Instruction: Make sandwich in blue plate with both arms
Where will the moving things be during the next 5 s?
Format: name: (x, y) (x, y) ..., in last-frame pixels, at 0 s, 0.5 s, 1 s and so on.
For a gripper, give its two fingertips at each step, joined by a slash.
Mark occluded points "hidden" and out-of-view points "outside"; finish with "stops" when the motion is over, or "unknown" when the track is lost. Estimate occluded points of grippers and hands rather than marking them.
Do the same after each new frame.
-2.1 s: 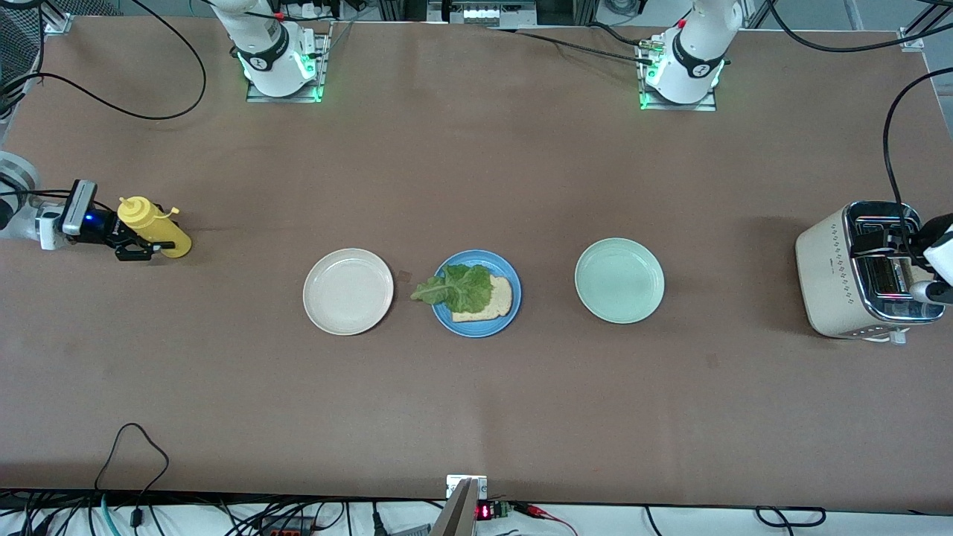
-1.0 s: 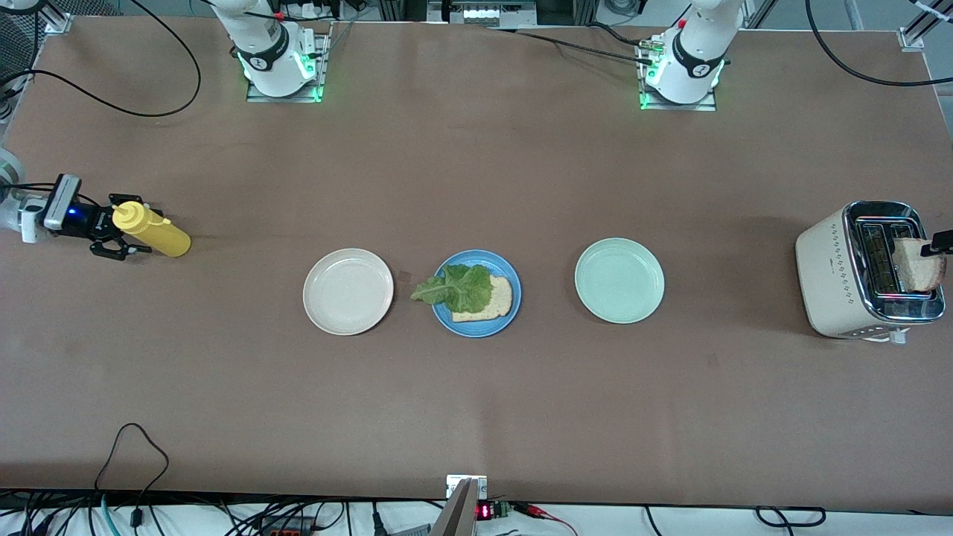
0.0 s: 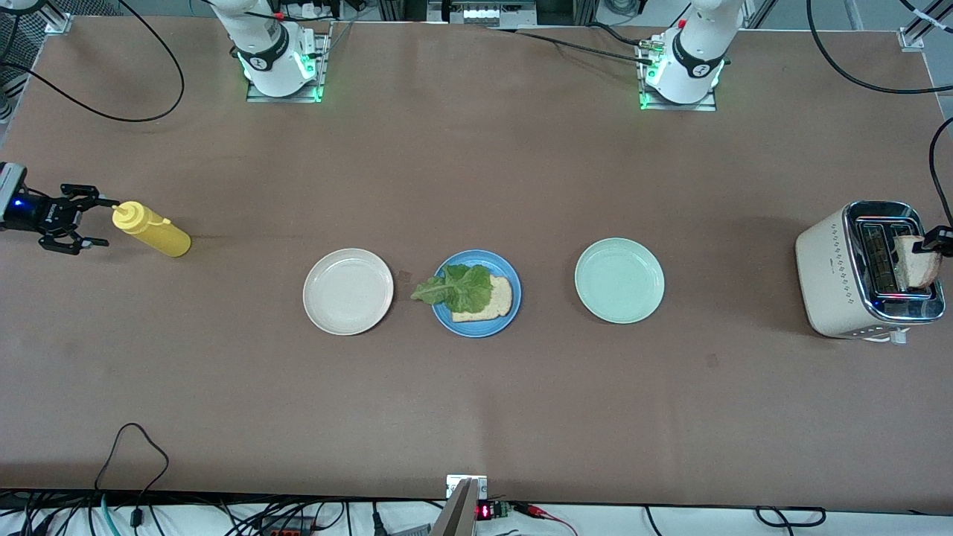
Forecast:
slice of bread: (916, 261) (857, 250) (798, 239) (695, 242) (598, 258) (502, 266) (461, 283) (454, 286) (455, 287) (464, 293) (470, 294)
robot's left gripper: (919, 247)/(925, 249) (940, 244)/(945, 246) (866, 217)/(871, 219) (695, 231)/(700, 232) (612, 252)/(617, 253) (507, 254)/(511, 254) (457, 272)/(461, 272) (456, 271)/(460, 271) (458, 272)/(462, 273) (472, 280)/(479, 280) (482, 286)/(493, 286)
robot's right gripper: (109, 241)/(120, 206) (74, 232)/(81, 190) (34, 187)/(34, 129) (106, 172)/(123, 111) (126, 193)/(174, 156) (133, 191)/(189, 181) (127, 207)/(180, 210) (86, 208)/(140, 213) (68, 202)/(125, 205) (63, 193)/(121, 196) (65, 193)/(123, 196)

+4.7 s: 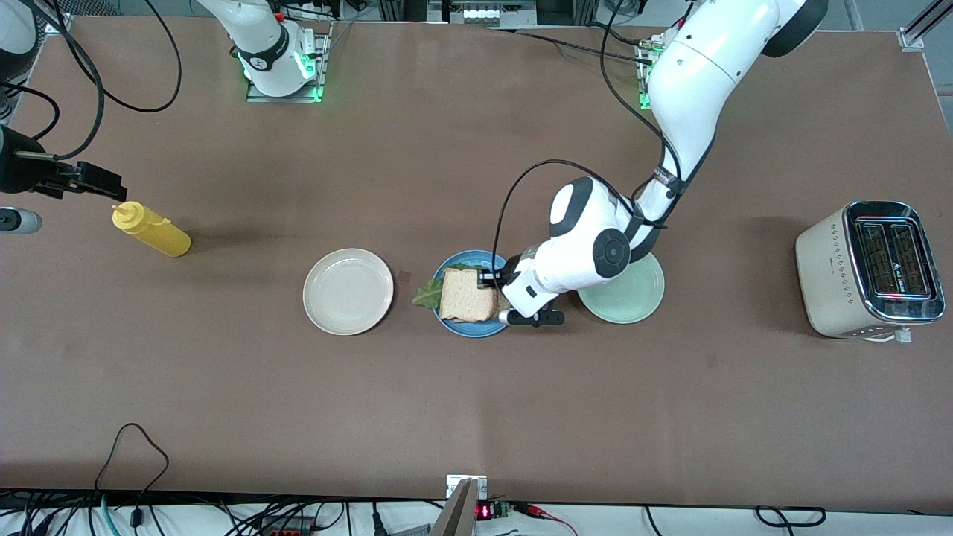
robot's left gripper: (478, 283)/(487, 284) (483, 283)/(495, 283) (486, 278)/(497, 278) (477, 277)/(509, 277) (511, 277)/(550, 278) (605, 293)/(650, 295) (722, 288)/(777, 287) (774, 276)/(834, 272) (781, 260)/(840, 256) (787, 258)/(845, 258) (784, 234)/(840, 232)

